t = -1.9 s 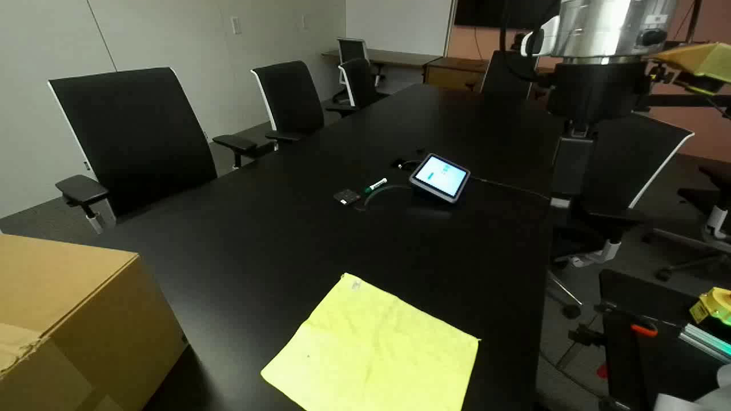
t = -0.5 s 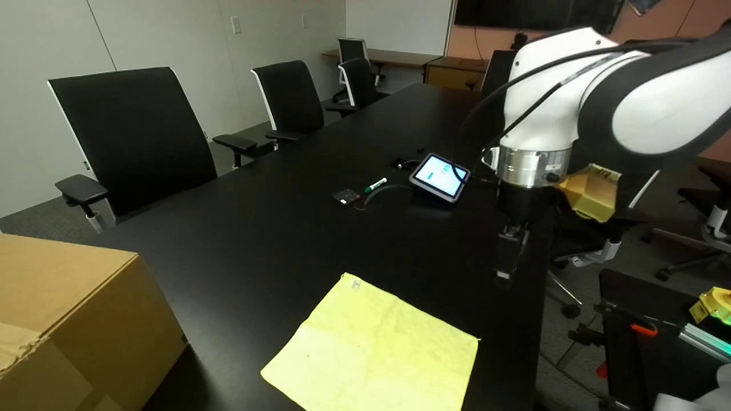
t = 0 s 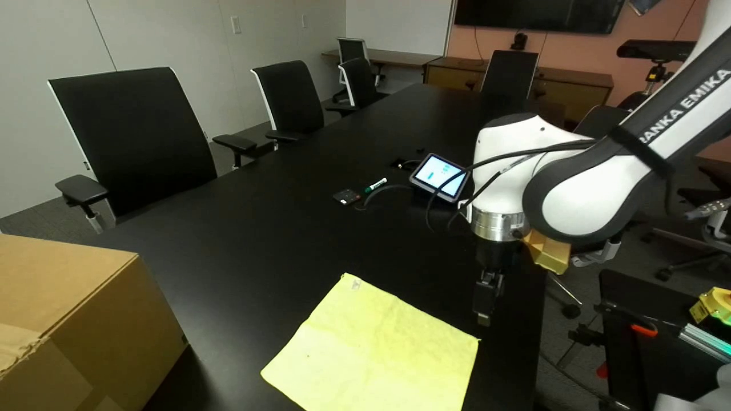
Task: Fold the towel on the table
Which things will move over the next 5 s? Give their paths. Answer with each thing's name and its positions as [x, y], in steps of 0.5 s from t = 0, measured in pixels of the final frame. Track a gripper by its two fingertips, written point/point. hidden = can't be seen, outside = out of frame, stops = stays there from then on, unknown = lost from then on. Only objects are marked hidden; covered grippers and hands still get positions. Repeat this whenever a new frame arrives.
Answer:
yellow towel: [375, 361] [375, 361] [375, 361] [375, 361] [375, 361] [375, 361] [374, 361] [374, 361] [372, 359] [366, 358] [354, 353]
gripper: [497, 293]/[485, 322] [473, 309]/[461, 336] [467, 319]/[451, 342] [465, 328]/[449, 349] [461, 336]/[446, 359] [463, 345]/[450, 368] [463, 351]/[454, 367] [456, 356]/[454, 358] [452, 352]/[451, 354] [440, 339]/[439, 341] [406, 310]/[405, 311]

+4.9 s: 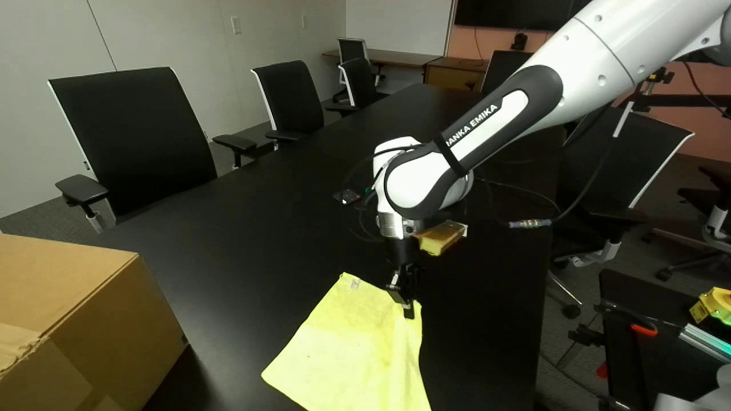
yellow towel: [355, 354] [346, 351] stops
gripper: [411, 315]/[410, 316] [375, 285]/[374, 286] [356, 284]/[354, 285] [361, 273]/[342, 280] [379, 294]/[353, 315] [413, 323]/[405, 358] [399, 343]/[403, 387] [384, 371]/outside [397, 386]/outside [408, 389]/outside [407, 375]/outside

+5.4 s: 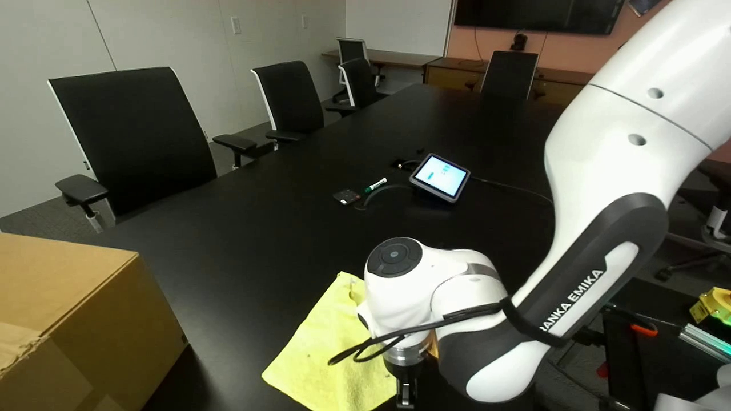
gripper: [408, 368]/outside [402, 358]/[400, 403] [392, 369]/outside [392, 373]/outside [394, 385]/outside [400, 401]/[401, 407] [405, 397]/[406, 402] [404, 379]/[405, 383] [385, 344]/[386, 348] [348, 328]/[349, 331] [311, 338]/[313, 342]

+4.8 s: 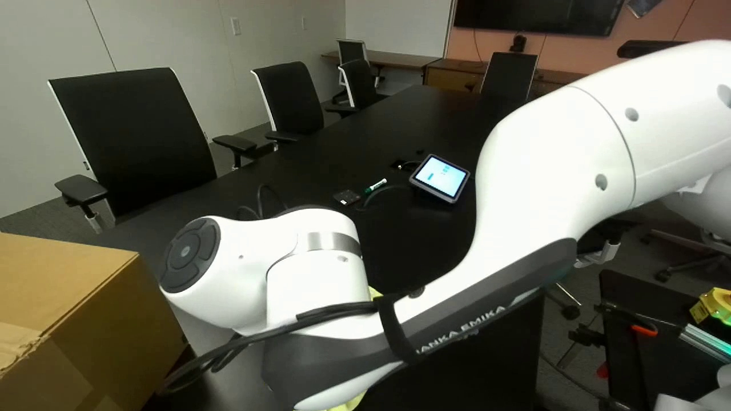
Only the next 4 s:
gripper: [324, 330]/[325, 333] [305, 349]/[308, 353] [293, 326]/[309, 351] [315, 283]/[325, 320] [341, 253]/[336, 284] [353, 239]/[331, 266] [376, 226]/[345, 251] [432, 230]/[404, 259] [516, 243]/[498, 277]

